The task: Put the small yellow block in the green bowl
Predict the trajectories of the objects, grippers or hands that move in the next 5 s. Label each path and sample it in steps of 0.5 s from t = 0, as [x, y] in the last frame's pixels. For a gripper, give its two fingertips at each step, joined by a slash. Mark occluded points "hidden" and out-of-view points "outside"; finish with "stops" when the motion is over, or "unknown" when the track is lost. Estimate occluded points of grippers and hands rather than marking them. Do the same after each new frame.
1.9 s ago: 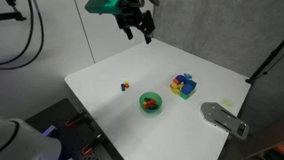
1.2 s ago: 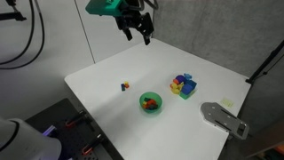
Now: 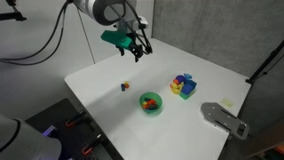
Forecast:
small yellow block: [126, 83] [126, 83] [126, 83] [126, 83] [126, 83] [126, 83] [126, 83] [126, 83] [126, 83] [128, 82] [132, 80]
gripper: [136, 62]/[123, 56] [134, 66]/[122, 61] [131, 71]/[120, 67] [128, 77]/[117, 73] [128, 81]/[117, 78] [129, 82]/[119, 80] [130, 82]/[121, 80] [131, 83]/[122, 81] [128, 83]/[125, 82] [130, 82]/[127, 81] [134, 79]/[131, 78]

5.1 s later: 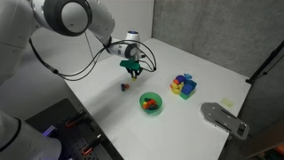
small yellow block: [134, 79] [144, 79] [150, 85] [151, 94] [148, 100] [146, 103] stops
gripper: [136, 78]/[133, 77] [147, 78]/[144, 77] [154, 83]/[150, 82] [154, 94]/[151, 92] [150, 101]/[147, 98] [149, 103]/[146, 101] [151, 102]/[145, 97] [151, 95]/[141, 88] [148, 86]/[137, 80] [143, 76]/[132, 70] [137, 64]/[125, 58]

